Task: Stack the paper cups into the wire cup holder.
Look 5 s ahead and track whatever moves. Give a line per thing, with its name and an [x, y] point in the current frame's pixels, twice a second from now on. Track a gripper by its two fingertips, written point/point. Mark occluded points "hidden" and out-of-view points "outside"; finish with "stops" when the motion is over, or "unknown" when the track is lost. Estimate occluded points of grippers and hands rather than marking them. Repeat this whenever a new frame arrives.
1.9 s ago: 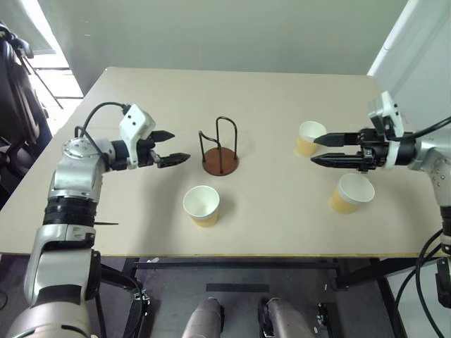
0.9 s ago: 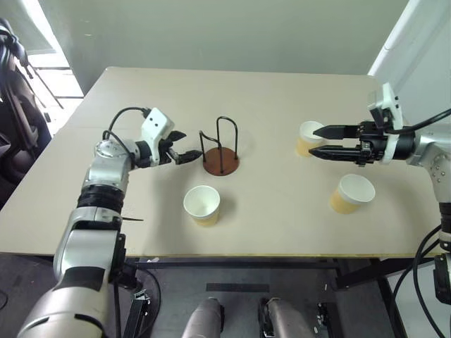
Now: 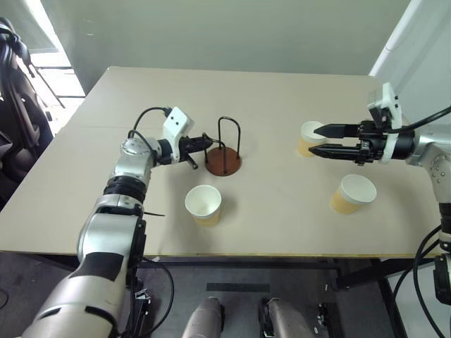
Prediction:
wire cup holder with wooden base: [223, 149] [237, 150] [263, 167] [278, 182] [282, 187] stops
left gripper: [211, 140]/[213, 142] [225, 142]/[227, 144] [251, 157]/[253, 159] [267, 170]/[269, 172] [270, 174]/[272, 177] [266, 168]/[272, 181] [262, 159]/[272, 184] [254, 146]/[264, 170] [233, 133]/[244, 155] [219, 126]/[229, 148] [216, 129]/[225, 151]

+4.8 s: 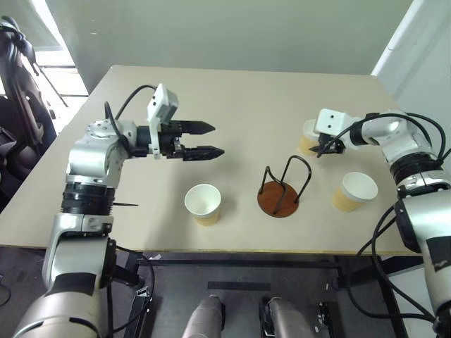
yellow paper cup: [314, 139] [313, 138] [309, 133] [300, 109] [293, 130] [289, 151] [290, 161] [278, 182] stops
yellow paper cup: [356, 193] [356, 193] [356, 193] [357, 194] [354, 192] [351, 189] stops
left gripper: [216, 129]/[225, 151] [216, 129]/[225, 151] [216, 134]/[224, 158] [217, 139]/[221, 165] [222, 136]/[224, 164] [226, 135]/[226, 166] [225, 137]/[225, 166] [215, 140]/[215, 171] [198, 150]/[197, 183] [194, 162]/[187, 196] [192, 173]/[178, 208]
right gripper: [314, 132]/[309, 149] [312, 142]/[310, 148] [309, 139]/[307, 143] [308, 118]/[305, 122] [303, 139]/[300, 143] [298, 159]/[295, 163] [299, 161]/[299, 171] [288, 144]/[297, 173] [286, 134]/[293, 165] [276, 145]/[284, 177] [264, 150]/[273, 183]

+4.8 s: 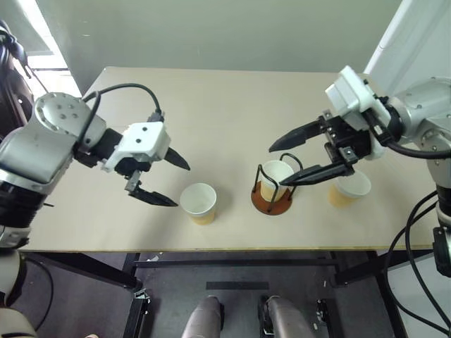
yellow paper cup: [276, 181] [276, 181] [276, 181] [276, 181] [276, 181] [278, 181] [279, 181] [281, 182] [283, 182] [284, 181] [285, 180]
yellow paper cup: [199, 204] [199, 204] [199, 204] [199, 204] [206, 185] [218, 154] [230, 123] [258, 131] [279, 142] [281, 148] [285, 156]
yellow paper cup: [348, 188] [348, 188] [348, 188] [348, 188] [349, 188] [351, 188] [353, 189] [355, 189] stops
left gripper: [190, 170]/[178, 205] [194, 178]/[178, 213] [204, 184]/[186, 217] [205, 191]/[185, 222] [207, 181]/[195, 199] [216, 158]/[211, 169] [225, 134]/[227, 139] [250, 142]/[252, 146] [268, 152]/[270, 156] [271, 157]/[272, 162] [277, 150]/[270, 163]
right gripper: [268, 151]/[278, 183] [256, 150]/[265, 183] [254, 150]/[262, 184] [255, 151]/[263, 184] [262, 154]/[270, 186] [273, 159]/[281, 190] [285, 164]/[292, 193] [302, 145]/[308, 175] [316, 127]/[320, 158] stops

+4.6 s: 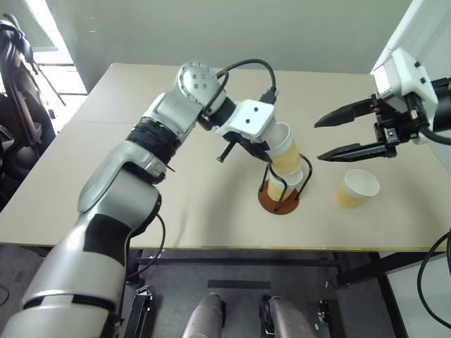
wire cup holder with wooden base: [282, 186] [283, 184] [285, 182] [285, 182] [285, 182] [277, 178] [275, 178] [273, 178] [270, 180] stops
yellow paper cup: [284, 181] [285, 179] [287, 177] [288, 177] [288, 177] [279, 174] [277, 174] [276, 174] [271, 177] stops
yellow paper cup: [282, 149] [285, 158] [289, 168] [290, 172] [290, 171] [280, 169] [278, 168] [277, 168] [273, 172] stops
yellow paper cup: [357, 189] [358, 190] [360, 190] [361, 190] [360, 189] [349, 184] [346, 182] [325, 154] [300, 127] [288, 139] [282, 151]
left gripper: [271, 158]/[273, 163] [279, 148]/[269, 163] [286, 138]/[266, 163] [311, 92]/[295, 134] [246, 99]/[238, 137] [223, 112]/[218, 148] [197, 125]/[195, 159] [187, 133]/[186, 165] [195, 139]/[192, 170] [197, 140]/[195, 171] [195, 134]/[196, 164]
right gripper: [314, 126]/[317, 158] [316, 126]/[319, 157] [318, 127]/[320, 157] [327, 141]/[326, 167] [358, 165]/[360, 189] [351, 180]/[357, 202] [346, 188]/[344, 193] [328, 163]/[326, 166] [306, 141]/[302, 144] [294, 151]/[291, 155] [290, 136]/[285, 145]

